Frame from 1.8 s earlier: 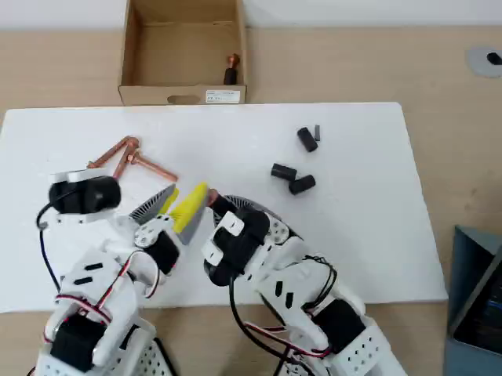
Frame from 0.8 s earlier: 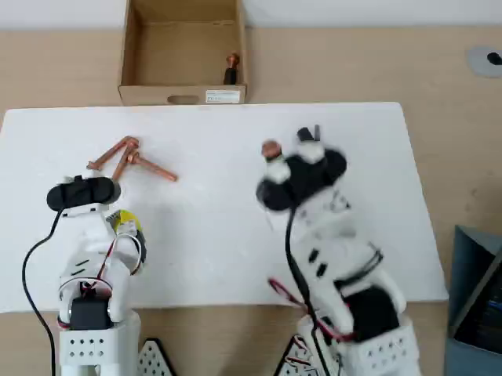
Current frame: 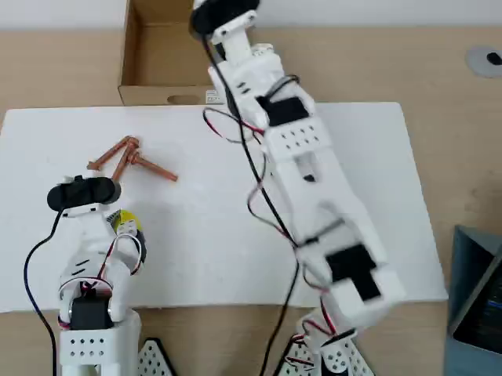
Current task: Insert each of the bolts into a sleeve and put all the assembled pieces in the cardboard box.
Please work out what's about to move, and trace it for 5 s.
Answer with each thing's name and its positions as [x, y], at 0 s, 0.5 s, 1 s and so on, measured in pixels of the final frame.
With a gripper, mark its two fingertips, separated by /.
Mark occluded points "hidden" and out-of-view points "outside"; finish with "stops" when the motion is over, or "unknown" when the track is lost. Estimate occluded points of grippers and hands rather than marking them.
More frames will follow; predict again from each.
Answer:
right gripper: [206, 34]/[220, 26] [195, 41]/[207, 32] [195, 57]/[205, 47] [196, 54]/[216, 37] [222, 61]/[242, 44] [253, 70]/[273, 55] [284, 79]/[303, 67] [292, 120]/[312, 110] [299, 139]/[319, 129] [298, 143]/[317, 134] [297, 144]/[314, 136]

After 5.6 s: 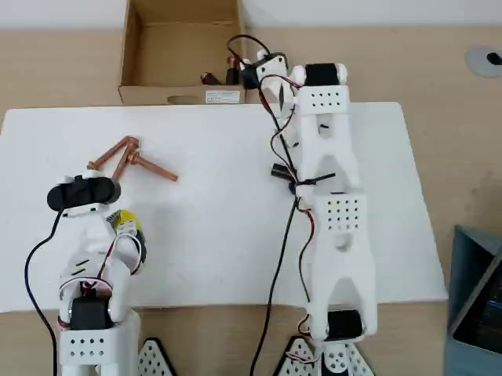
left gripper: [118, 212]/[124, 211] [118, 212]/[124, 211] [118, 212]/[124, 211] [114, 211]/[119, 209] [104, 191]/[110, 189] [99, 160]/[111, 154] [106, 156]/[123, 144] [117, 165]/[132, 150] [128, 175]/[141, 157] [133, 175]/[144, 160] [135, 170]/[143, 160]
right gripper: [296, 143]/[309, 137] [299, 132]/[311, 125] [321, 115]/[335, 111] [364, 145]/[379, 145] [384, 184]/[399, 185] [384, 203]/[399, 205] [386, 204]/[401, 206] [387, 203]/[403, 206] stops

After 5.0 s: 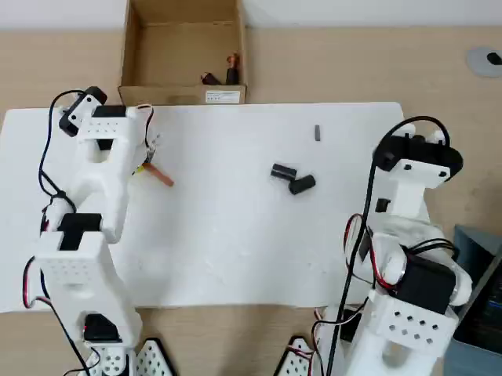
black sleeve: hidden hidden hidden [362, 182] [300, 186] [254, 204] [241, 203] [230, 202] [228, 204] stops
copper bolt: [151, 168] [163, 176] [176, 183] [173, 193] [177, 182] [180, 172] [189, 178] [197, 181] [200, 178] [210, 186] [225, 203]
left gripper: [135, 170]/[143, 160] [147, 170]/[155, 161] [158, 169]/[168, 163] [162, 179]/[171, 174] [162, 171]/[175, 164] [159, 164]/[176, 157] [169, 169]/[185, 161] [177, 171]/[193, 163] [180, 169]/[197, 161] [189, 175]/[207, 169] [202, 191]/[218, 191]
right gripper: [390, 203]/[406, 206] [389, 199]/[405, 201] [388, 195]/[405, 195] [355, 183]/[371, 181] [293, 191]/[308, 183] [248, 209]/[261, 198] [235, 209]/[248, 197] [224, 209]/[236, 197] stops

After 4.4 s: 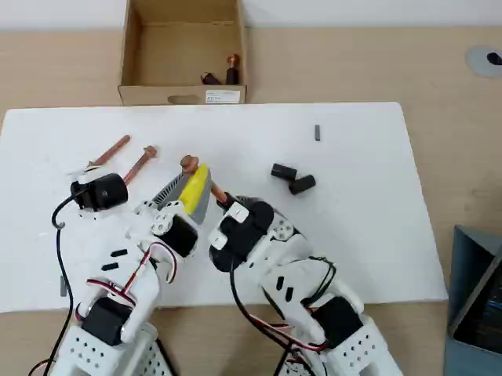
black sleeve: [228, 204] [229, 206] [230, 208] [245, 202] [260, 195] hidden hidden hidden hidden hidden [222, 63]
copper bolt: [207, 183] [222, 199] [237, 216] [251, 209] [265, 202] hidden hidden hidden hidden hidden [221, 69]
left gripper: [187, 172]/[205, 164] [199, 188]/[216, 187] [212, 203]/[227, 209] [173, 197]/[185, 200] [133, 192]/[142, 191] [118, 199]/[124, 197] [118, 214]/[123, 212] stops
right gripper: [222, 210]/[235, 197] [222, 211]/[235, 198] [223, 211]/[236, 198] [238, 206]/[251, 194] [253, 200]/[267, 190] [249, 155]/[263, 145] [232, 83]/[246, 74] [203, 47]/[216, 38] [199, 53]/[211, 43] [205, 58]/[223, 40] [224, 66]/[243, 47]

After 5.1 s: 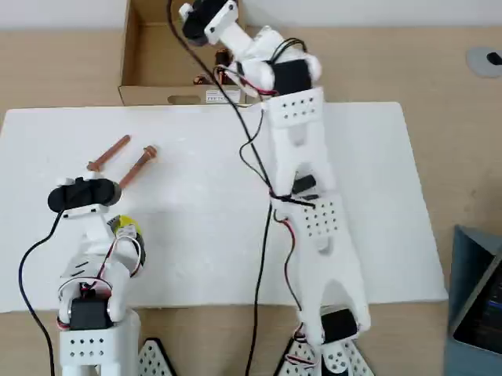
right gripper: [229, 68]/[248, 49] [257, 79]/[276, 60] [281, 118]/[298, 98] [290, 154]/[305, 135] [286, 178]/[299, 157] [284, 185]/[296, 163] [283, 185]/[293, 164] [288, 180]/[298, 162] [311, 169]/[325, 154] [334, 157]/[352, 146] [355, 162]/[375, 155]

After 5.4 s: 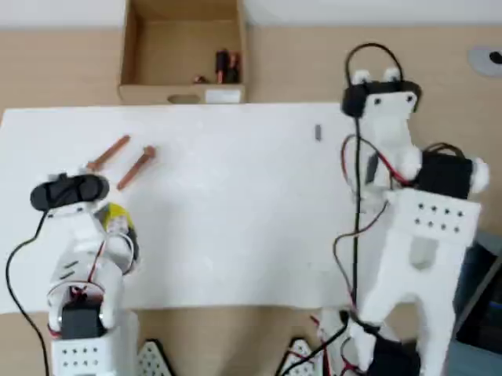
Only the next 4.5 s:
copper bolt: [137, 167] [137, 167] [137, 167] [137, 167] [137, 167] [137, 167] [137, 167] [137, 167] [137, 167] [133, 148]
left gripper: [106, 205]/[112, 204] [93, 171]/[100, 169] [92, 152]/[101, 149] [107, 154]/[123, 150] [122, 155]/[144, 152] [125, 154]/[149, 155] [127, 154]/[148, 158] [134, 157]/[153, 162] [137, 157]/[149, 162] [131, 131]/[142, 133]
right gripper: [372, 168]/[393, 167] [375, 181]/[396, 180] [376, 189]/[398, 189] stops

